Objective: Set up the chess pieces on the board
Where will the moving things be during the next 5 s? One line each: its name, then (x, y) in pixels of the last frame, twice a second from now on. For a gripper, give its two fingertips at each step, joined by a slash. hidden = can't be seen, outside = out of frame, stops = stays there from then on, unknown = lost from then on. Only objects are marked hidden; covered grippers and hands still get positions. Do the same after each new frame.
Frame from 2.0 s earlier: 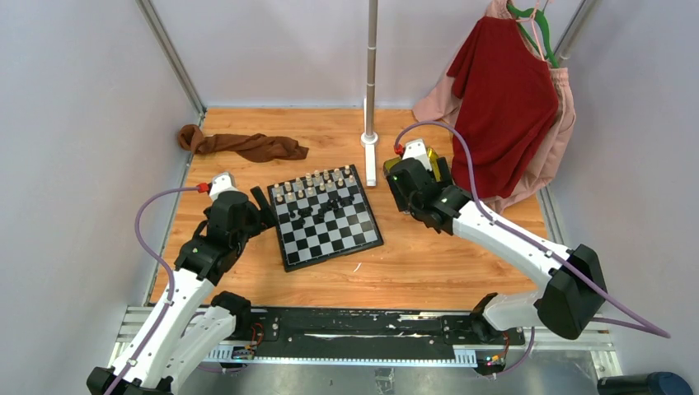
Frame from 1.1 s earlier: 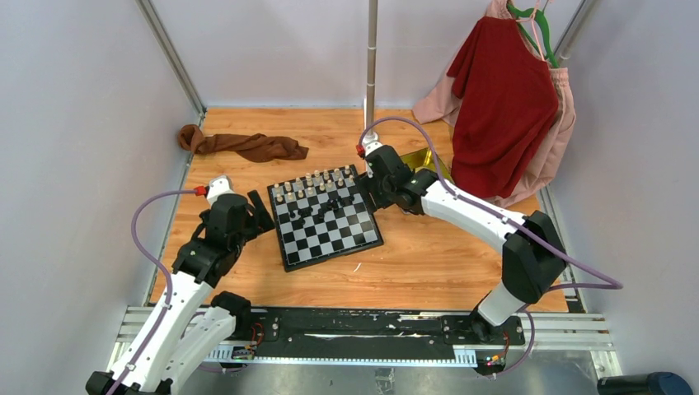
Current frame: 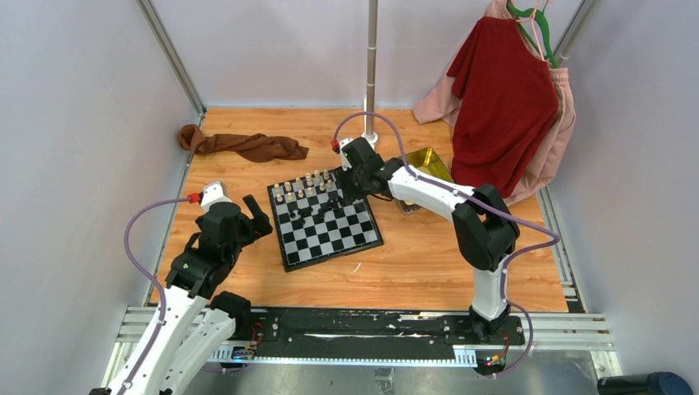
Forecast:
robot's right gripper: (345, 197)/(356, 191) (348, 197)/(357, 192) (346, 193)/(354, 190) (349, 196)/(353, 193) (351, 195)/(353, 194) (361, 194)/(363, 193) (371, 225)/(373, 224) (367, 231)/(369, 230) (367, 233)/(369, 232) stops

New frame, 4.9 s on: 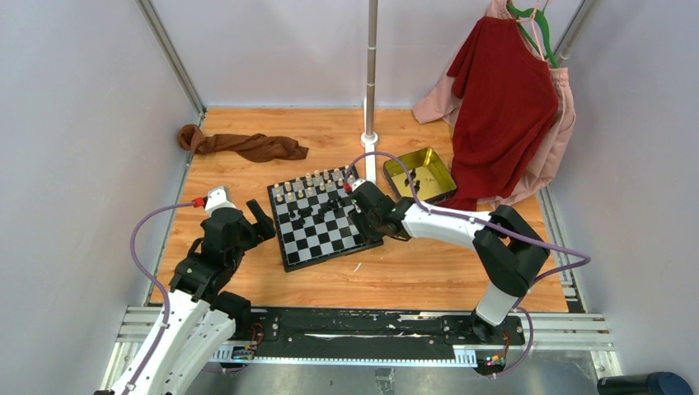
black chess pawn: (344, 202) hidden hidden hidden hidden hidden hidden hidden hidden hidden (367, 225)
robot's right gripper: (364, 237)/(373, 230) (344, 212)/(353, 206) (340, 203)/(348, 198) (338, 202)/(344, 199) (342, 200)/(342, 200) (354, 203)/(354, 203) (367, 218)/(367, 218) (366, 221)/(366, 221) (366, 224)/(366, 224) (362, 228)/(369, 223) (348, 211)/(358, 205)

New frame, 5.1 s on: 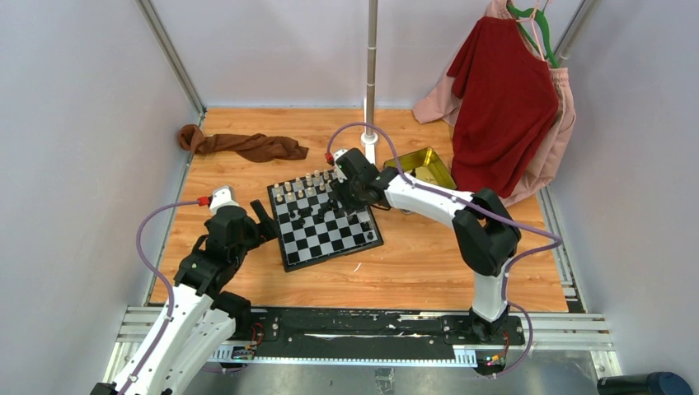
robot's right gripper: (344, 209)/(355, 202) (338, 200)/(349, 193) (337, 198)/(345, 193) (338, 198)/(344, 194) (336, 198)/(341, 194) (338, 196)/(339, 195) (344, 198)/(345, 197) (354, 210)/(355, 210) (351, 225)/(352, 224) stops

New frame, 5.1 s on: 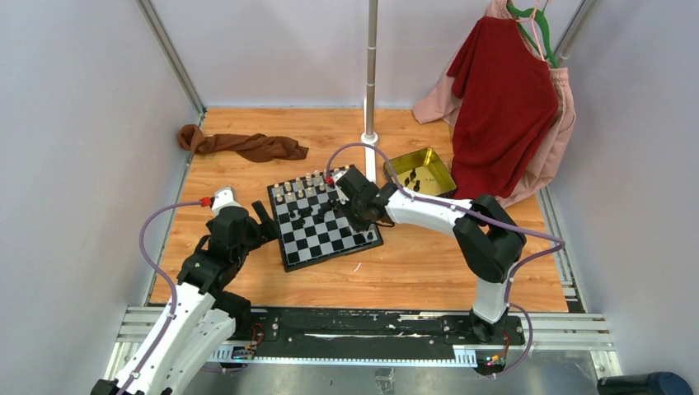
robot's right gripper: (353, 227)/(355, 226) (352, 228)/(355, 225) (351, 228)/(357, 223) (336, 212)/(345, 205) (335, 211)/(343, 204) (333, 207)/(336, 204) (336, 208)/(337, 207) (348, 210)/(349, 209) (357, 232)/(358, 231) (357, 238)/(358, 237) (356, 240)/(358, 238)

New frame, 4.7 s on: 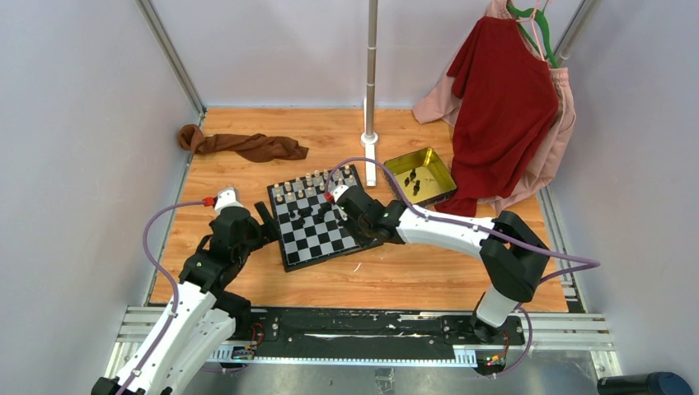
robot's right gripper: (356, 238)/(358, 237) (356, 240)/(357, 239) (356, 238)/(358, 237) (357, 237)/(358, 236) (356, 238)/(359, 235) (355, 240)/(361, 234) (348, 228)/(356, 221) (336, 208)/(343, 201) (336, 198)/(343, 192) (331, 200)/(338, 194) (331, 200)/(338, 194)

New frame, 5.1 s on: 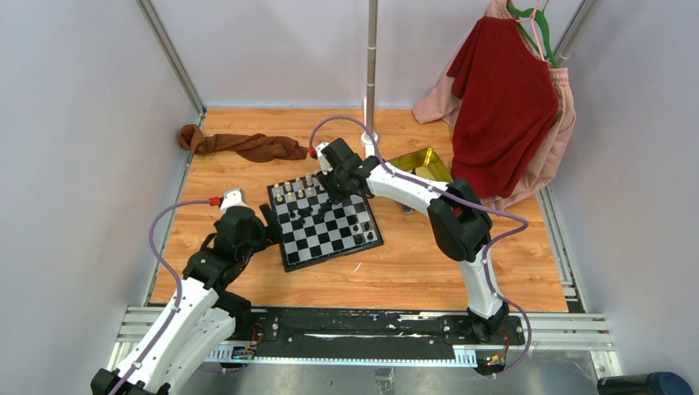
robot's right gripper: (331, 200)/(338, 194) (330, 201)/(336, 196) (332, 200)/(333, 199) (335, 201)/(336, 200) (348, 206)/(349, 205) (347, 225)/(348, 224) (345, 228)/(346, 227) (345, 232)/(347, 231) stops

